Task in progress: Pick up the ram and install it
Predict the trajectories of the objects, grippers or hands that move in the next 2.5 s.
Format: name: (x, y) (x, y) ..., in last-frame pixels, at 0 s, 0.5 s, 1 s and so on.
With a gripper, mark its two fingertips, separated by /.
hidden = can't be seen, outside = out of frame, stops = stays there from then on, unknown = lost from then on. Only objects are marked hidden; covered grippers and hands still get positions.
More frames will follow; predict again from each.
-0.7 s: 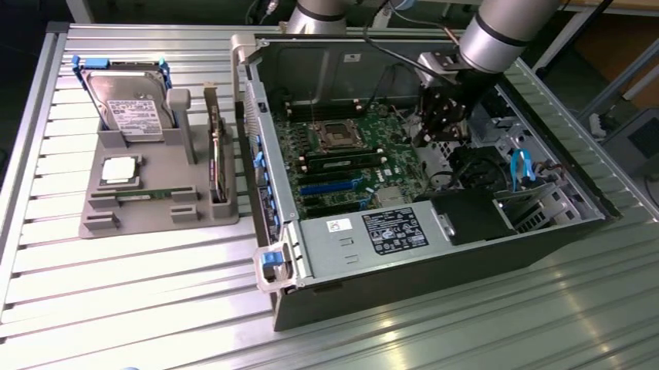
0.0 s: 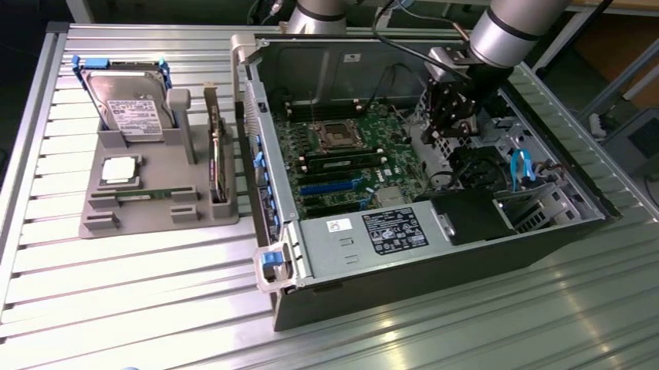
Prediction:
black robot gripper: (423, 141)/(428, 142) (419, 136)/(424, 137) (417, 131)/(423, 132) stops

